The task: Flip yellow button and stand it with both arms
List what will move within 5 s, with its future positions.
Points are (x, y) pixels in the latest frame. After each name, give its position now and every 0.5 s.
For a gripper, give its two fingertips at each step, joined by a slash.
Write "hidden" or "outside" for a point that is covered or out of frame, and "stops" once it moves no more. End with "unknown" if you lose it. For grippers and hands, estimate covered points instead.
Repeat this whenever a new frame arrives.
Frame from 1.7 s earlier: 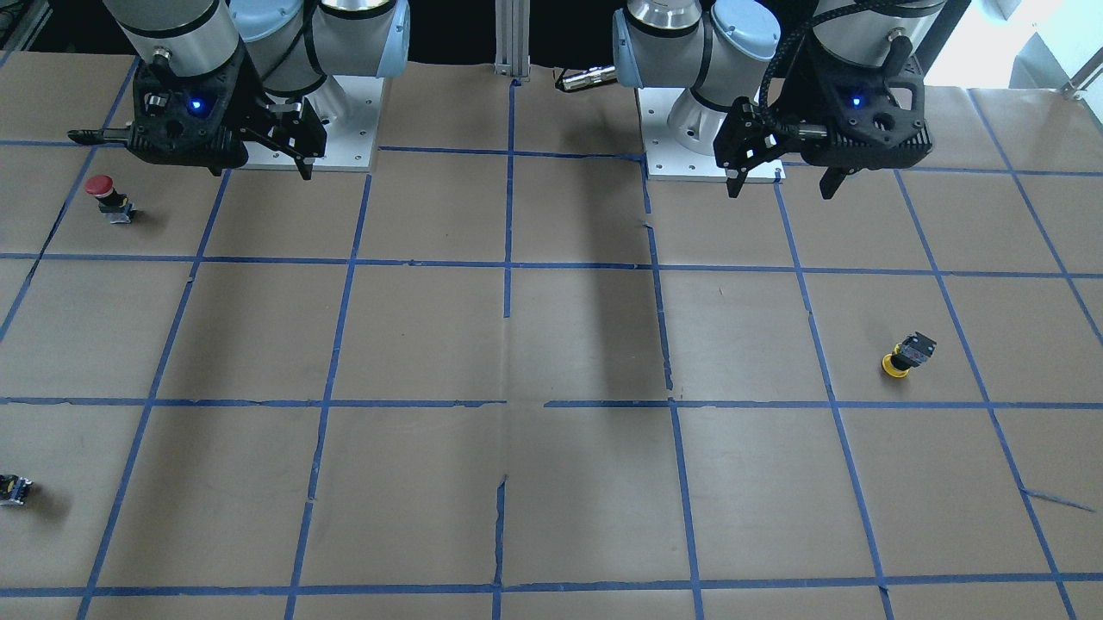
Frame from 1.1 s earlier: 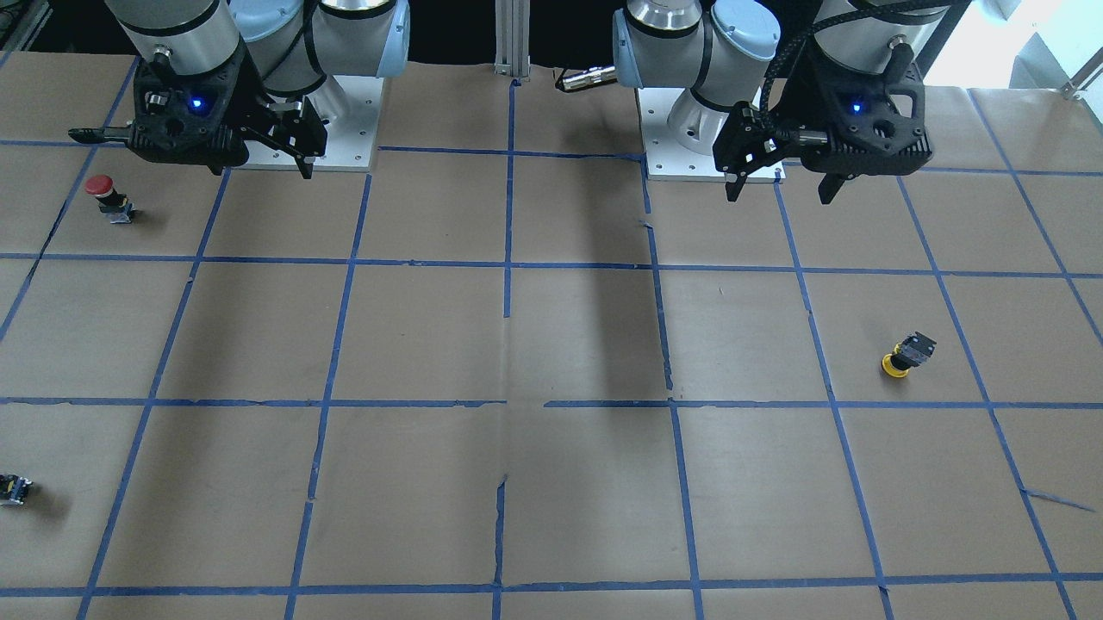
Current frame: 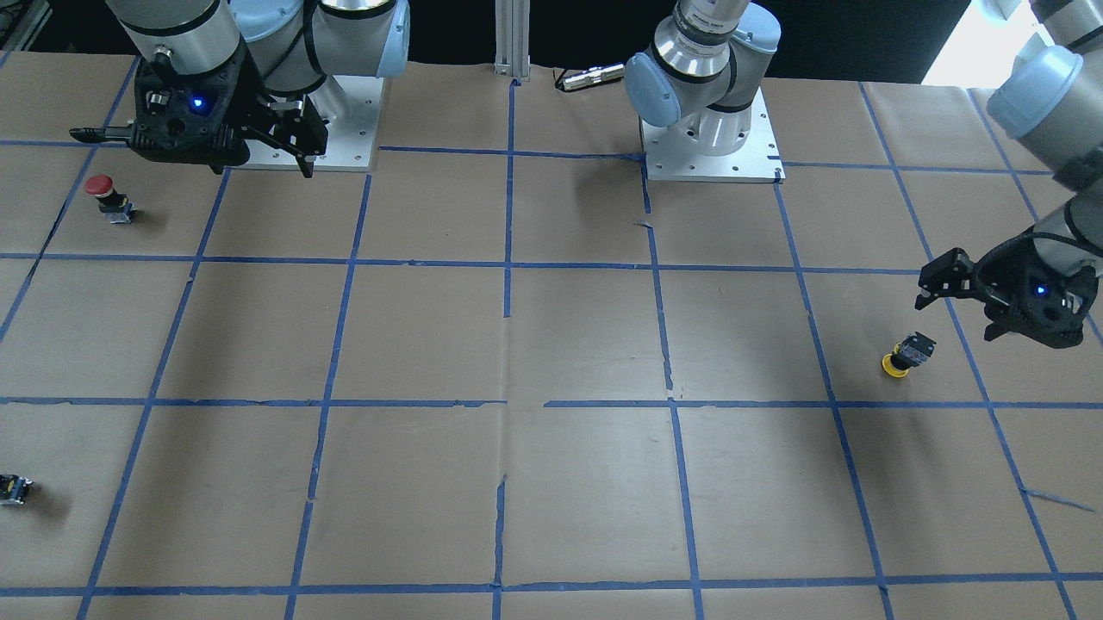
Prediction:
yellow push button: (908, 355) (908, 355) (908, 355) (914, 357) (915, 357) (809, 327) (702, 297) (592, 231) (487, 158) (479, 153) (470, 148)
robot's left gripper: (980, 333)/(917, 305) (953, 355)/(895, 328) (941, 362)/(887, 337) (931, 361)/(893, 343) (936, 360)/(910, 346) (875, 339)/(851, 322) (734, 304)/(711, 284) (591, 235)/(572, 210) (505, 167)/(495, 135) (491, 162)/(486, 129) (487, 160)/(483, 127)
robot's right gripper: (306, 172)/(225, 168) (306, 172)/(225, 168) (306, 172)/(225, 168) (307, 161)/(226, 157) (309, 141)/(228, 138) (310, 141)/(229, 137) (310, 141)/(230, 137) (313, 138)/(234, 134) (351, 138)/(286, 125) (379, 154)/(342, 130) (399, 152)/(382, 118)

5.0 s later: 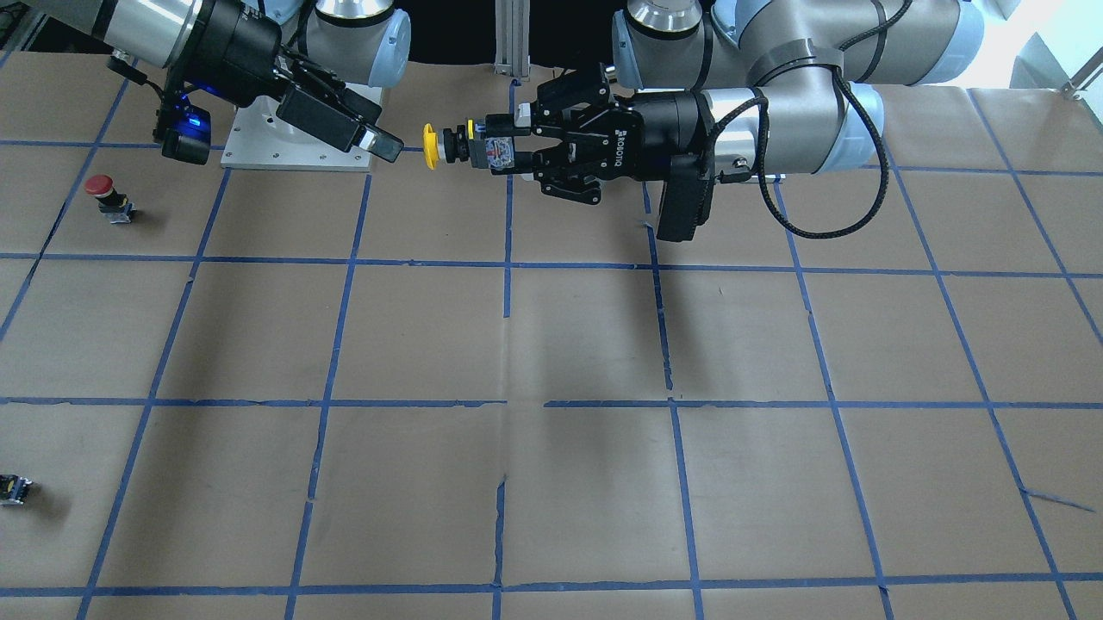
yellow push button: (471, 148) (470, 146) (469, 144) (469, 141) (469, 139) (468, 137) (464, 136) (408, 175) (345, 206) (261, 225) (182, 241)
robot's left gripper: (487, 161)/(483, 128) (486, 158)/(483, 124) (486, 157)/(483, 123) (486, 155)/(483, 121) (486, 154)/(482, 120) (486, 155)/(482, 121) (498, 169)/(490, 103) (533, 204)/(508, 139) (627, 261)/(575, 219) (741, 276)/(669, 256) (806, 253)/(718, 240)
robot's right gripper: (397, 153)/(378, 119) (417, 147)/(411, 108) (433, 154)/(429, 109) (439, 151)/(441, 102) (445, 147)/(448, 104) (452, 139)/(453, 117) (450, 140)/(452, 117) (415, 169)/(416, 149) (339, 208)/(334, 194) (266, 214)/(242, 212) (182, 243)/(154, 252)

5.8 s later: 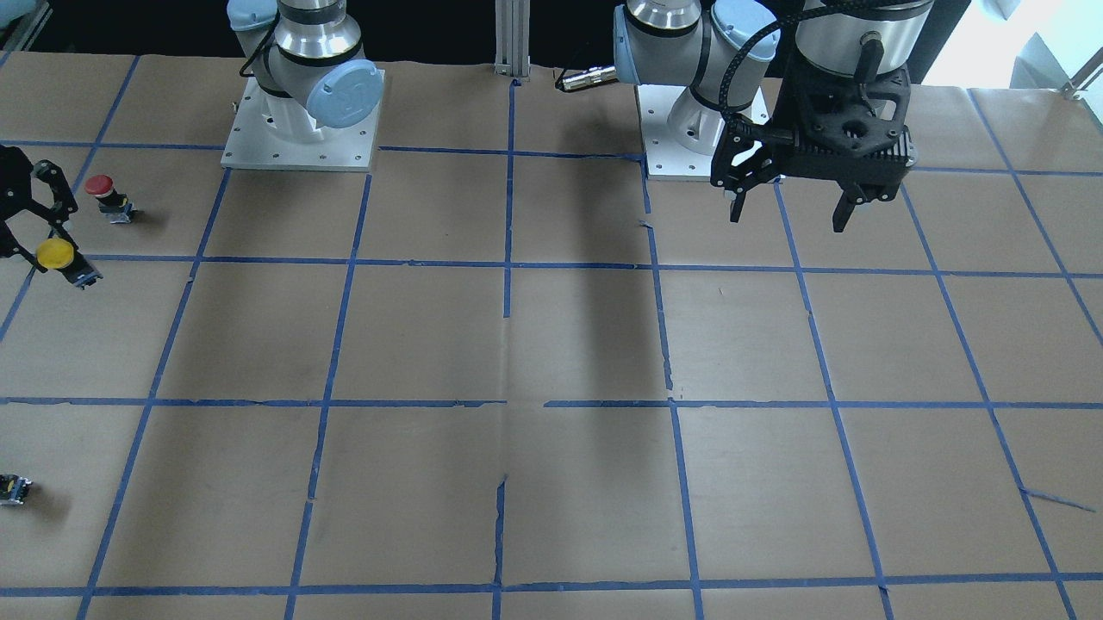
yellow push button: (67, 262) (59, 296) (55, 321) (61, 322) (65, 325) stops
robot's left gripper: (831, 227)/(738, 218) (811, 223)/(718, 215) (822, 208)/(732, 202) stops
robot's right gripper: (76, 249)/(47, 268) (58, 294)/(33, 314) (58, 308)/(35, 328) (62, 307)/(40, 328) (71, 310)/(50, 330) (79, 304)/(47, 336) (66, 282)/(4, 325) (76, 260)/(1, 280) (150, 226)/(79, 222) (225, 166)/(147, 148) (296, 143)/(216, 128)

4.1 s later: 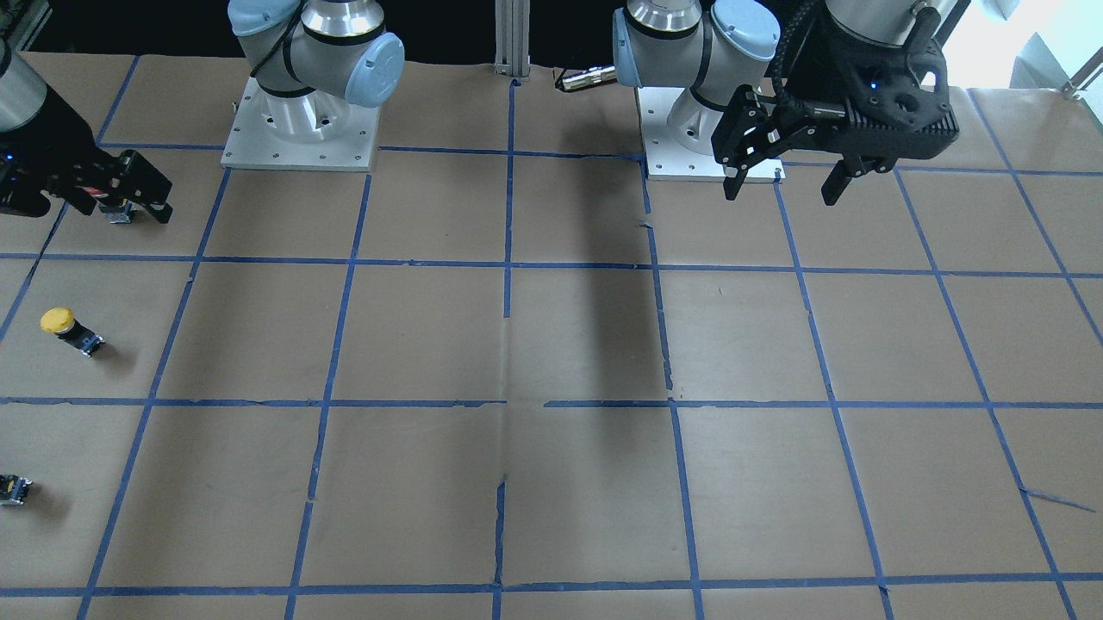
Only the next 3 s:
robot's right gripper: (166, 216)/(96, 207) (248, 153)/(168, 136) (299, 144)/(220, 129) (324, 151)/(247, 141) (321, 158)/(245, 147) stops

